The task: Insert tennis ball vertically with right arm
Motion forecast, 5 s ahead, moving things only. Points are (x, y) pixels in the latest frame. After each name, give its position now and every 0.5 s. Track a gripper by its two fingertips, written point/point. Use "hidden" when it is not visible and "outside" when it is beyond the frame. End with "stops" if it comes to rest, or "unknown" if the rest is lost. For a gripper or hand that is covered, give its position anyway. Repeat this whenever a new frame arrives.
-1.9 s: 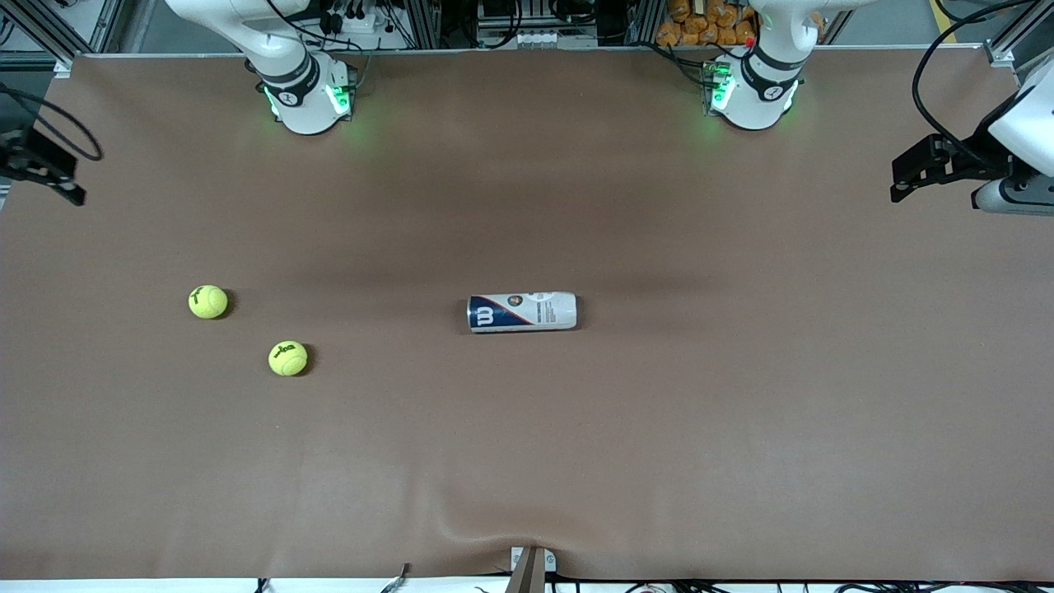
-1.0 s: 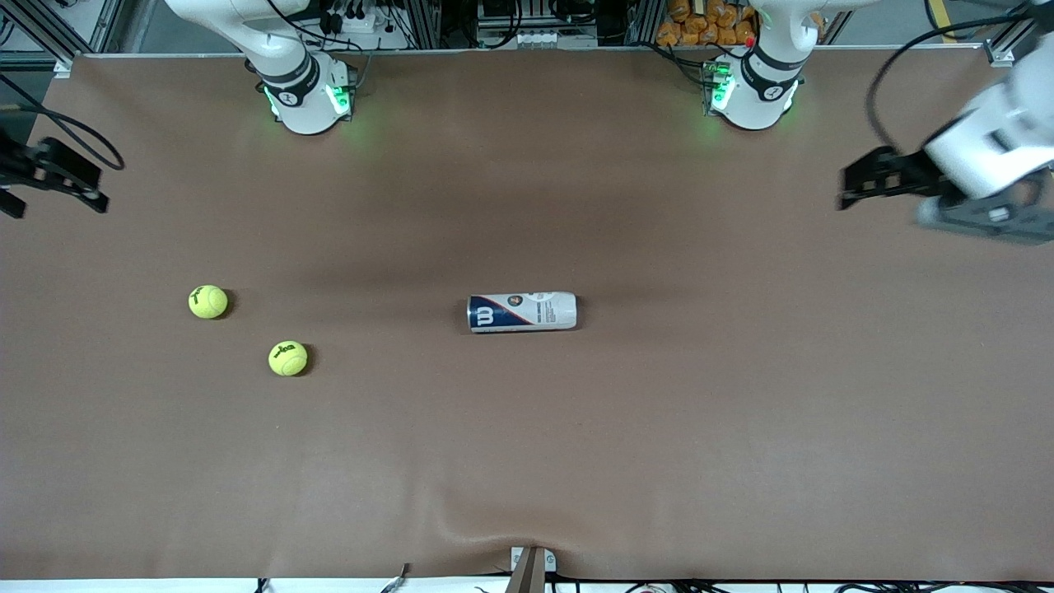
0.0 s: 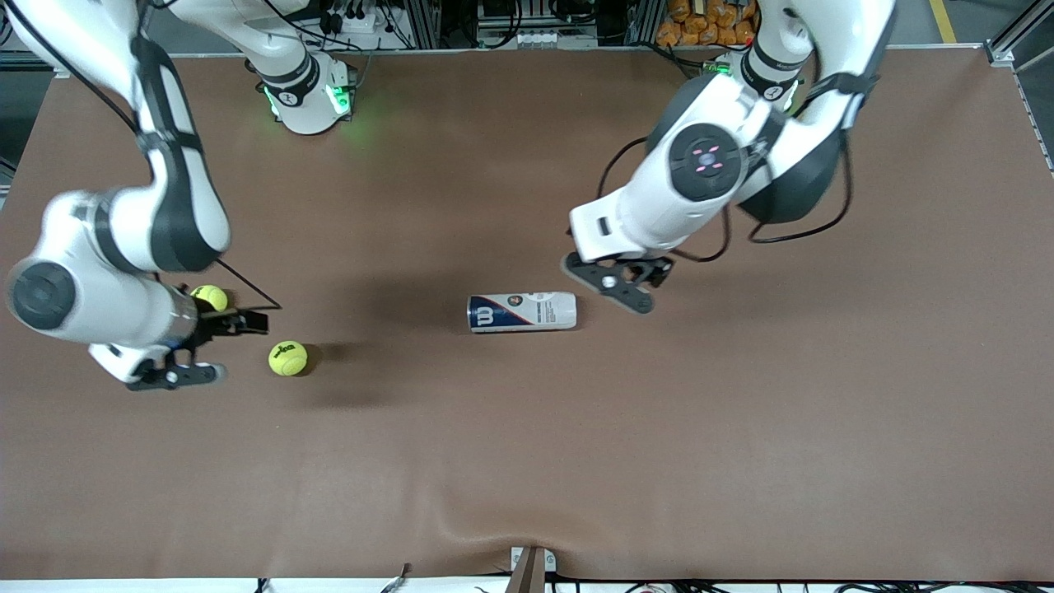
yellow tennis ball: (288, 357) (288, 357) (288, 357) (288, 357) (288, 357) (287, 357) (287, 359) (268, 377) (253, 390) (245, 401) (245, 403)
robot's left gripper: (583, 247)/(631, 275) (526, 262)/(567, 295) (496, 277)/(525, 316) (487, 276)/(503, 317) (496, 288)/(504, 329) (487, 284)/(491, 323) (490, 288)/(494, 327) (491, 295)/(494, 333) (491, 302)/(494, 336) stops
robot's right gripper: (211, 334)/(262, 328) (247, 355)/(293, 350) (262, 354)/(305, 350) (262, 357)/(305, 353) (259, 360)/(302, 356) (267, 359)/(301, 356) (270, 360)/(300, 358) (252, 380)/(283, 377) (237, 393)/(270, 389) (229, 408)/(263, 402) (231, 409)/(265, 402)

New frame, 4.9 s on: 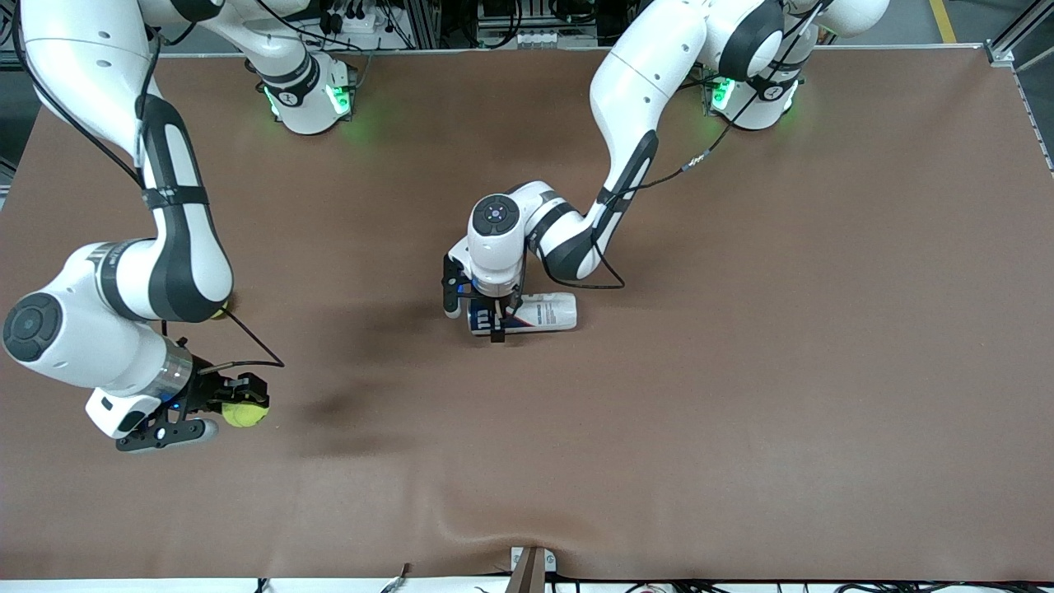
yellow tennis ball: (244, 404) (251, 399) (257, 395) (256, 395) (254, 394) (253, 394) (252, 394) (252, 394) (252, 394) (264, 384) (276, 373)
white and blue tennis ball can: (522, 313) (511, 310) (499, 306) (468, 293) (438, 280) (413, 268) (405, 258) (402, 256) (408, 265) (417, 273) (425, 280)
robot's left gripper: (493, 305)/(495, 335) (489, 306)/(493, 334) (464, 303)/(471, 332) (426, 308)/(440, 335) (388, 294)/(408, 317) (372, 275)/(396, 295) (366, 266)/(393, 282) (368, 269)/(397, 281) (376, 277)/(407, 288) (387, 286)/(419, 294) (397, 291)/(430, 297)
robot's right gripper: (230, 409)/(264, 403) (236, 404)/(270, 398) (245, 399)/(279, 392) (246, 397)/(280, 391) (245, 397)/(279, 391) (242, 398)/(276, 391) (241, 398)/(275, 392) (240, 398)/(274, 392) (240, 398)/(274, 392) (241, 398)/(275, 391) (263, 377)/(295, 371)

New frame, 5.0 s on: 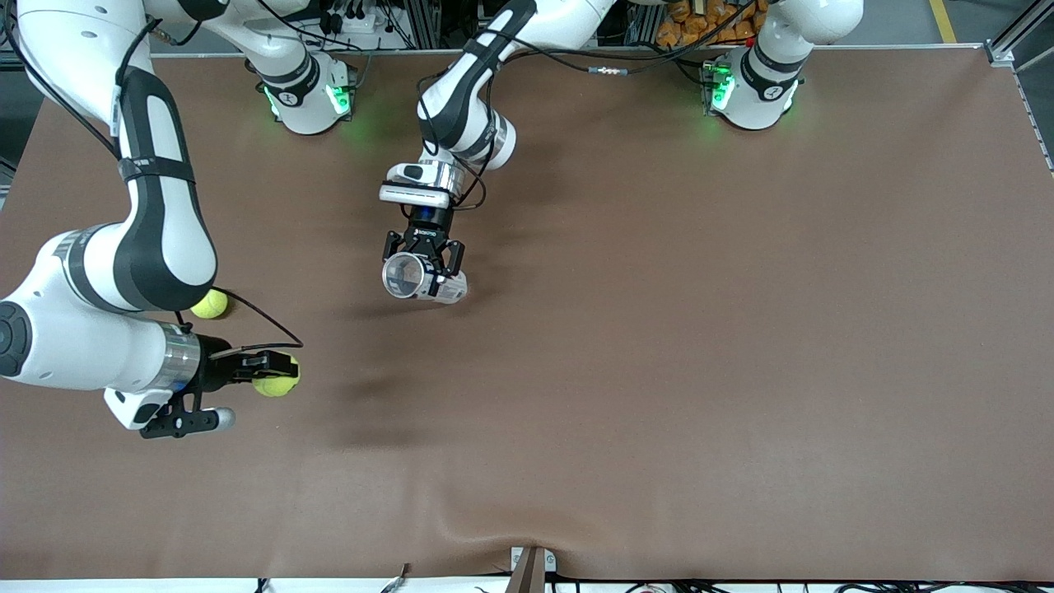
yellow tennis ball: (275, 374) (315, 344) (355, 313) (395, 284) (414, 281) (427, 280) (426, 281) (427, 282) (436, 293) (444, 304) (447, 306)
white and blue tennis ball can: (425, 280) (431, 286) (438, 293) stops
robot's left gripper: (397, 291)/(430, 297) (402, 296)/(436, 302) (411, 305)/(446, 309) (416, 307)/(452, 312) (415, 304)/(450, 309) stops
robot's right gripper: (263, 377)/(295, 372) (288, 350)/(321, 347) (318, 312)/(353, 313) (380, 281)/(415, 283) (398, 276)/(433, 279) (400, 274)/(446, 278) (383, 282)/(432, 288) (373, 288)/(422, 293) (374, 285)/(423, 290) (325, 307)/(373, 307) (188, 342)/(237, 335)

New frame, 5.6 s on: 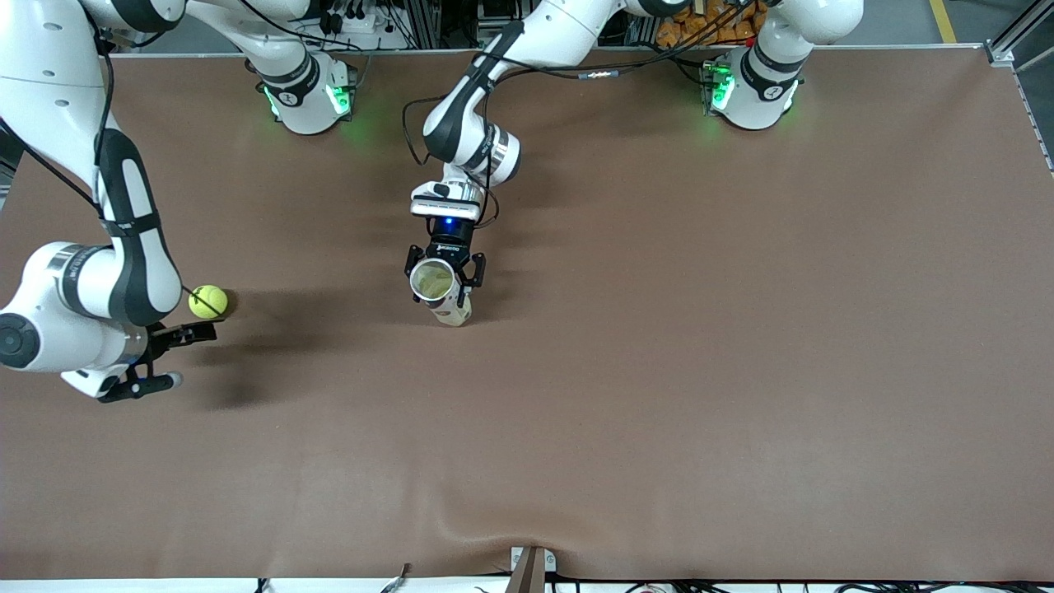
yellow tennis ball: (208, 301) (207, 299) (206, 296) (208, 295) (212, 295) (225, 324) (297, 305) (369, 284) (421, 269) (438, 273) (442, 283)
robot's right gripper: (165, 345)/(210, 335) (172, 327)/(213, 316) (179, 310)/(216, 300) (188, 299)/(224, 290) (197, 296)/(222, 289) (212, 329)/(239, 318) (280, 322)/(311, 315) (353, 281)/(388, 277) (404, 259)/(440, 253) (421, 268)/(456, 262) (420, 279)/(455, 274)

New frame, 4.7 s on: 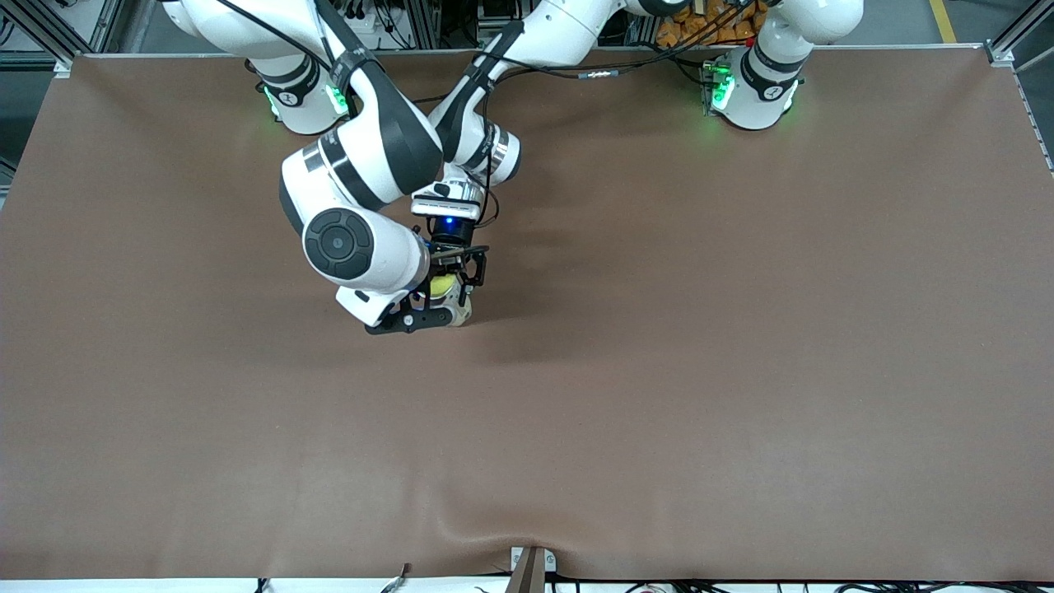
robot's left gripper: (417, 300)/(460, 306) (418, 301)/(460, 307) (417, 300)/(461, 306) (415, 295)/(460, 302) (423, 295)/(467, 301) (432, 277)/(474, 283) (419, 238)/(461, 244) (422, 207)/(465, 207) (419, 183)/(463, 178) (419, 152)/(467, 144) (454, 130)/(507, 115)
robot's right gripper: (418, 273)/(453, 268) (414, 280)/(457, 275) (405, 282)/(456, 275) (296, 319)/(352, 316) (150, 324)/(216, 314) (50, 294)/(121, 284) (30, 268)/(103, 259) (26, 265)/(101, 258) outside/(78, 259) outside/(69, 264) (4, 264)/(78, 268)

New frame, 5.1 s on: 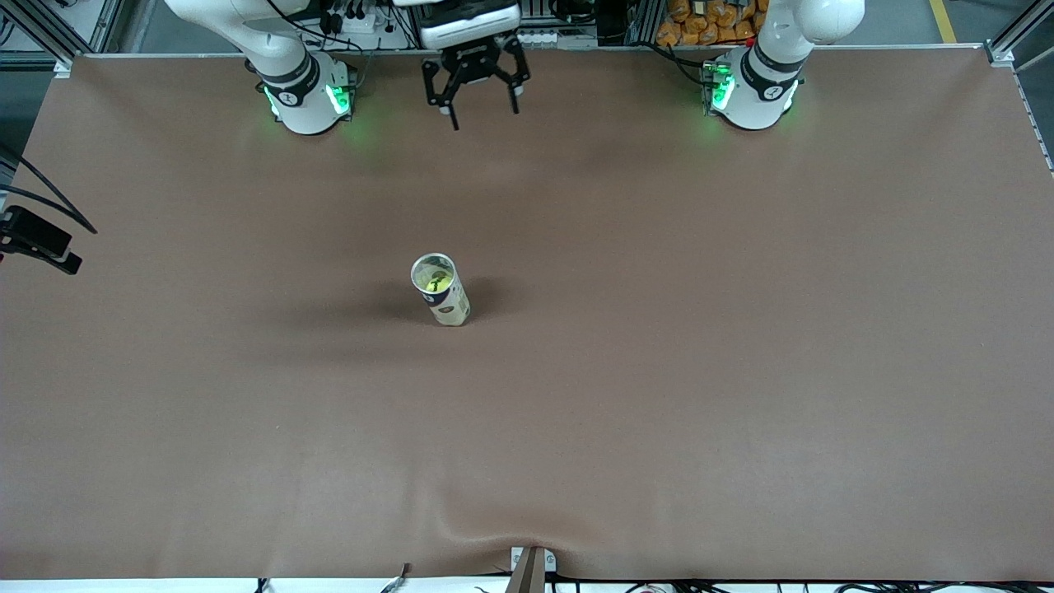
robot's left gripper: (460, 128)/(514, 113) (525, 123)/(586, 106) (609, 126)/(677, 111) (713, 137)/(788, 127) (801, 173)/(876, 161) (857, 198)/(932, 186) (905, 201)/(979, 194) (955, 199)/(1030, 198) (942, 202)/(1016, 201) (926, 200)/(999, 200) (907, 193)/(979, 197)

